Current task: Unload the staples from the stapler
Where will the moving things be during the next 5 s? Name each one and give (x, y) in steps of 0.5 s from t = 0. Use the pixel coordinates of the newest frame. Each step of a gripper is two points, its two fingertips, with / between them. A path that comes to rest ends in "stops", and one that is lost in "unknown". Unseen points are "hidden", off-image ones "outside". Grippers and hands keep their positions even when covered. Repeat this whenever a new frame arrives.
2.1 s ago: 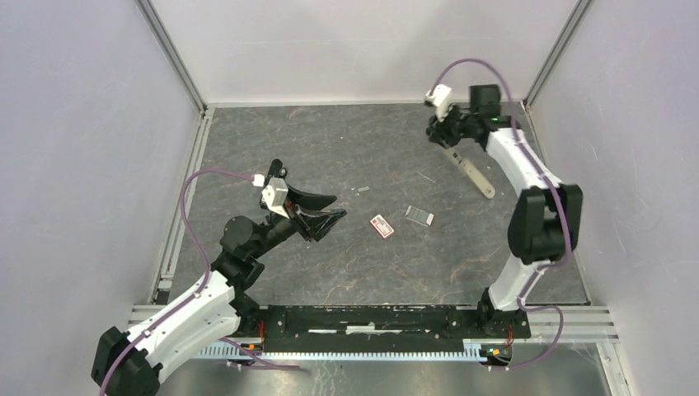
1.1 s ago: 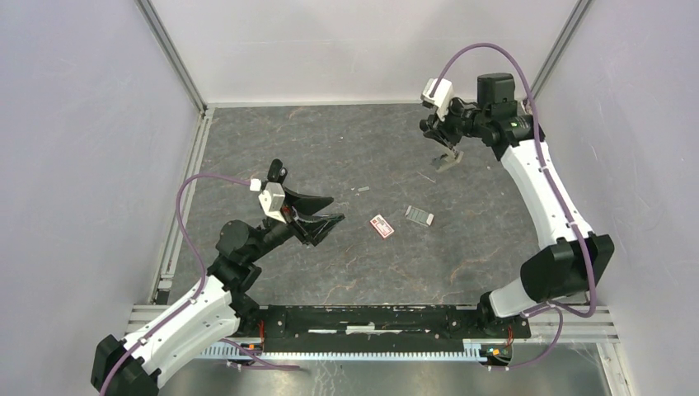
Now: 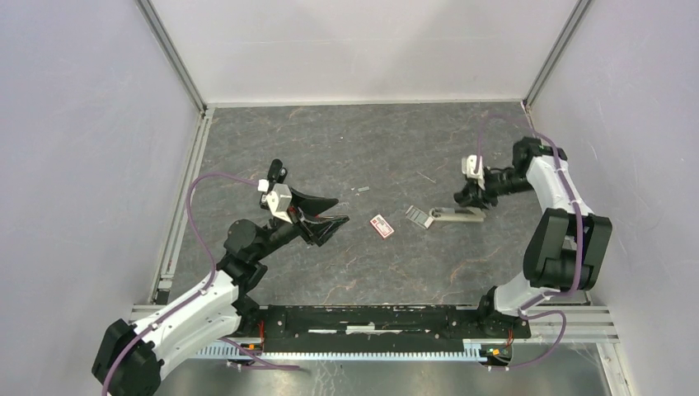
beige and black stapler: (457, 214) (473, 234) (513, 196) (487, 196) (473, 179) (490, 183) (479, 177) (470, 176) (467, 187) (450, 182) (453, 187)
robot's right gripper: (459, 203)/(459, 194) (464, 231)/(463, 222) (486, 180)/(488, 170) (420, 191)/(420, 183) (432, 166)/(434, 157) (463, 165)/(466, 156) (449, 166)/(452, 158) (462, 157)/(465, 148) (415, 184)/(416, 177) (428, 152)/(431, 143) (458, 196)/(462, 190)

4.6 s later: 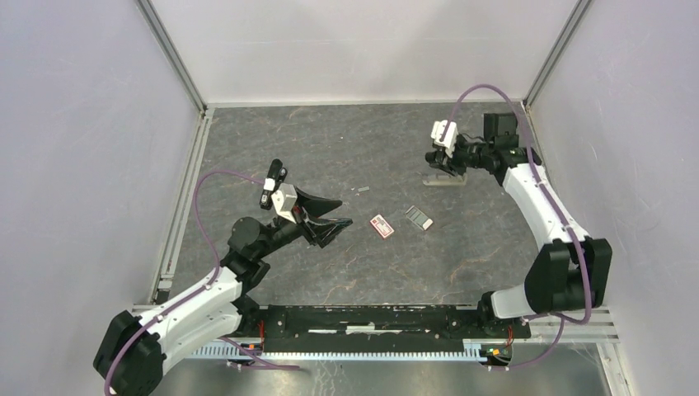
beige and black stapler: (444, 178) (456, 191) (468, 203) (470, 199) (466, 184) (430, 210) (408, 225) (402, 231) (396, 236) (402, 258) (435, 214)
robot's left gripper: (342, 202)/(351, 219) (350, 200)/(358, 216) (361, 197)/(369, 211) (363, 195)/(371, 209) (368, 194)/(375, 208) (385, 212)/(393, 239) (393, 216)/(400, 244) (396, 221)/(399, 233) (375, 227)/(381, 241) (357, 223)/(368, 245) (344, 218)/(360, 237)
robot's right gripper: (432, 163)/(435, 154) (459, 196)/(462, 190) (459, 203)/(465, 189) (462, 204)/(465, 197) (461, 180)/(464, 172) (423, 214)/(421, 204) (407, 228)/(404, 219) (406, 228)/(403, 219) (414, 214)/(412, 205) (415, 247)/(412, 238) (420, 225)/(418, 215)

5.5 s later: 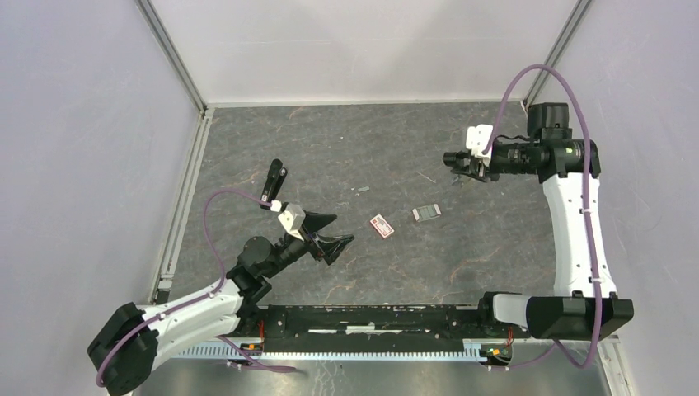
beige and black stapler: (467, 172) (460, 172) (452, 174) (443, 175) (429, 152) (415, 145) (410, 158) stops
robot's left gripper: (337, 216)/(353, 234) (336, 216)/(351, 235) (332, 215)/(348, 233) (332, 216)/(348, 235) (332, 217)/(349, 236) (328, 215)/(344, 234) (327, 215)/(344, 233) (326, 212)/(345, 231) (345, 199)/(367, 211) (360, 203)/(380, 211) (358, 161)/(377, 175)
robot's right gripper: (451, 168)/(453, 157) (457, 162)/(459, 154) (385, 189)/(385, 181) (409, 165)/(410, 157) (424, 137)/(427, 128) (390, 122)/(394, 114) (414, 154)/(418, 147) (411, 152)/(422, 133) (422, 193)/(430, 169) (435, 201)/(446, 181) (435, 201)/(446, 181)

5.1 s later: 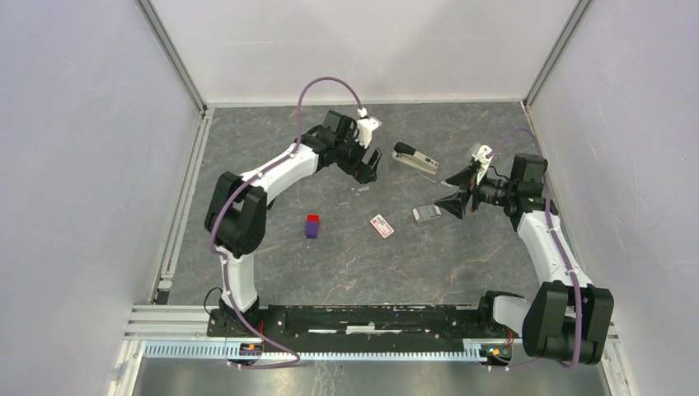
short silver staple strip: (364, 189) hidden hidden hidden hidden hidden hidden hidden hidden hidden (394, 202)
robot's left gripper: (357, 164)/(375, 179) (357, 175)/(370, 192) (364, 181)/(374, 195) (365, 184)/(371, 194) (366, 184)/(371, 194) (366, 185)/(371, 193) (366, 186)/(369, 192) (366, 188)/(367, 190) (367, 190)/(368, 192) (374, 192)/(375, 192) (395, 194)/(396, 195)
robot's right gripper: (435, 201)/(446, 181) (436, 201)/(447, 181) (436, 202)/(446, 182) (436, 202)/(447, 182) (436, 202)/(447, 182) (436, 202)/(447, 183) (437, 203)/(448, 183) (437, 203)/(448, 183) (436, 204)/(445, 183) (409, 222)/(414, 204) (404, 215)/(406, 202)

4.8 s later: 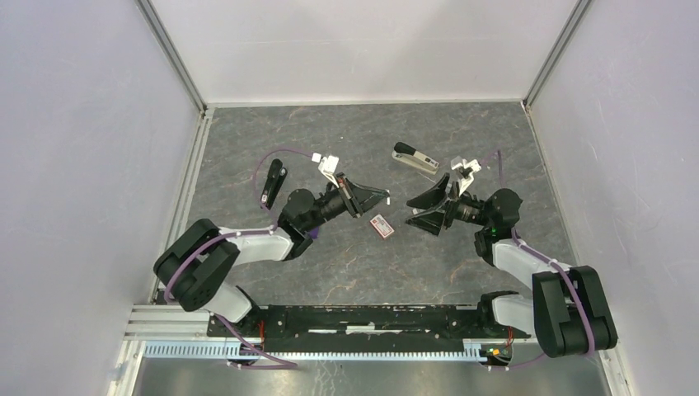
short silver staple strip: (389, 200) (401, 203) (406, 202) (406, 201) (406, 201) (406, 201) (405, 198) hidden hidden hidden hidden
robot's left gripper: (387, 192)/(388, 192) (399, 196)/(400, 196) (405, 198)/(406, 199) (406, 198)/(407, 198) (406, 198)/(407, 198) (405, 196)/(408, 199) (385, 191)/(395, 198) (365, 196)/(384, 202) (394, 195)/(414, 197) (392, 199)/(418, 197) (399, 205)/(418, 204)
robot's right gripper: (405, 218)/(407, 202) (405, 212)/(406, 200) (407, 209)/(406, 200) (407, 206)/(407, 202) (407, 206)/(407, 203) (407, 205)/(407, 203) (407, 201)/(407, 199) (419, 195)/(421, 193) (445, 196)/(447, 194) (448, 199)/(451, 198) (449, 200)/(452, 198)

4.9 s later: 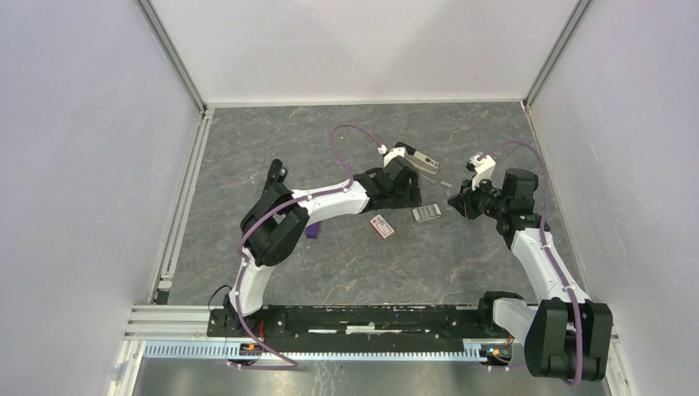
robot's left gripper: (398, 203)/(420, 202) (400, 211)/(416, 209) (405, 212)/(416, 211) (406, 214)/(411, 214) (404, 218)/(408, 217) (398, 219)/(404, 218) (375, 203)/(394, 205) (339, 209)/(361, 213) (333, 210)/(356, 212) stops
robot's right gripper: (450, 200)/(452, 198) (449, 200)/(451, 199) (448, 201)/(450, 199) (444, 204)/(446, 203) (430, 215)/(432, 214) (426, 218)/(428, 216) (423, 220)/(425, 218) (419, 218)/(421, 216) (417, 214)/(419, 212) (417, 217)/(419, 215) (418, 220)/(420, 218)

